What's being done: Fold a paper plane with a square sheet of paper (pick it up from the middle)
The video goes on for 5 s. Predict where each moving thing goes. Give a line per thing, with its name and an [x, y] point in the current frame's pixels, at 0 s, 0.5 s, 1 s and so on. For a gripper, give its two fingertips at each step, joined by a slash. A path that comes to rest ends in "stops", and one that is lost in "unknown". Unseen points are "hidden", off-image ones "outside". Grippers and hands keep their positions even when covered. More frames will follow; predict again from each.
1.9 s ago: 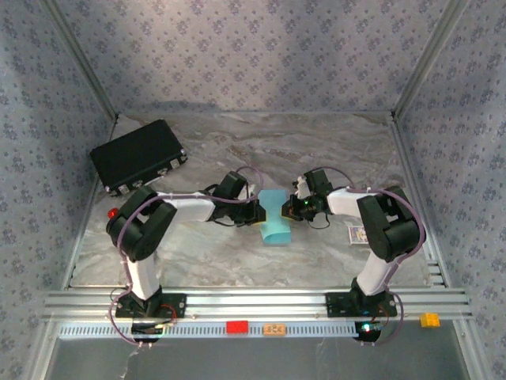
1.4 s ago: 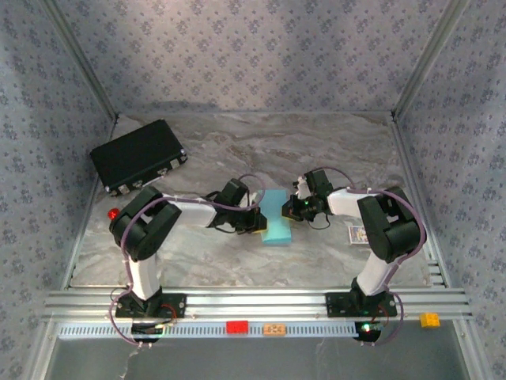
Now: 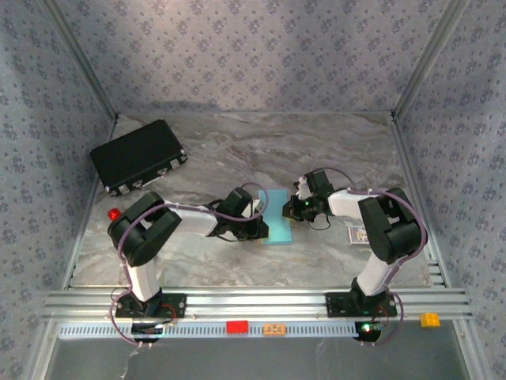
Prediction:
robot's left gripper: [268, 236]/[269, 236] [270, 237]/[271, 237] [267, 245]/[268, 245] [261, 233]/[262, 232] [263, 197]/[264, 197] [270, 193]/[271, 193] stops
robot's right gripper: [283, 215]/[283, 215] [283, 215]/[283, 215] [283, 215]/[284, 216] [283, 215]/[283, 215] [290, 204]/[294, 206] [293, 221]/[298, 224] [288, 228]/[296, 233] [285, 234]/[293, 239] [283, 233]/[290, 239] [280, 224]/[287, 229] [279, 218]/[284, 222]

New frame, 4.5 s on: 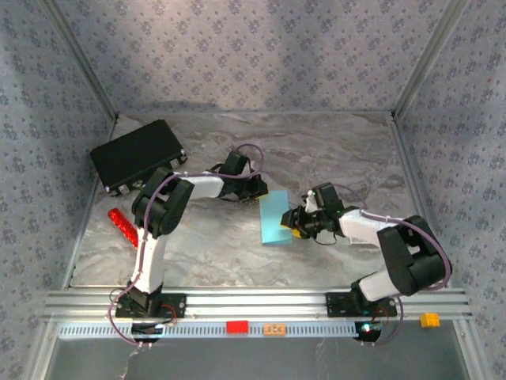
robot's left gripper: [267, 194]/[268, 194] [267, 194]/[268, 194] [266, 195]/[272, 193] [262, 189]/[272, 187] [272, 214]/[282, 219] [283, 233]/[293, 246] [280, 228]/[290, 243] [280, 227]/[286, 236] [285, 233]/[285, 233] [283, 228]/[283, 228] [281, 221]/[281, 222]
robot's right gripper: [280, 224]/[287, 230] [279, 218]/[284, 222] [282, 220]/[282, 220] [283, 216]/[285, 218] [283, 213]/[285, 215] [283, 212]/[284, 214] [283, 212]/[284, 214] [283, 212]/[285, 214] [285, 212]/[287, 214] [299, 204]/[304, 210] [297, 216]/[298, 218]

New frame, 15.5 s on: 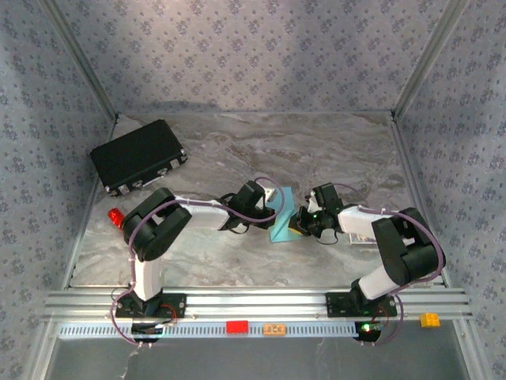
robot's right gripper: [289, 227]/[290, 228] [289, 227]/[291, 228] [289, 227]/[291, 228] [289, 227]/[291, 228] [289, 227]/[291, 228] [289, 226]/[291, 228] [289, 226]/[291, 228] [289, 226]/[291, 228] [289, 226]/[291, 227] [290, 218]/[291, 218] [279, 212]/[279, 212]

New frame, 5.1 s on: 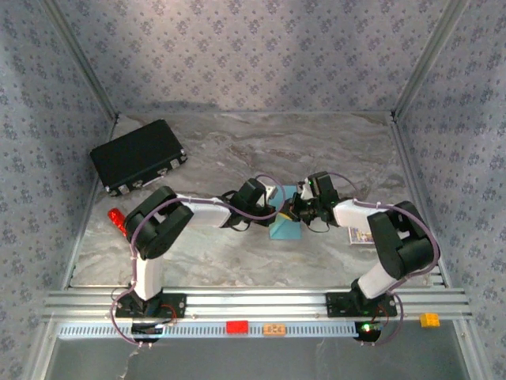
robot's left gripper: [275, 217]/[275, 217] [275, 217]/[275, 217] [275, 217]/[275, 217] [275, 217]/[275, 217] [275, 217]/[275, 217] [275, 217]/[275, 217] [275, 217]/[275, 217] [275, 217]/[275, 217] [275, 217]/[275, 217] [269, 211]/[276, 213] [286, 217]/[287, 217]
robot's right gripper: [278, 212]/[279, 212] [283, 218]/[283, 219] [288, 211]/[288, 211] [292, 209]/[293, 210] [295, 209]/[296, 210] [291, 207]/[291, 207] [288, 217]/[288, 217] [288, 214]/[288, 214] [287, 218]/[287, 219] stops

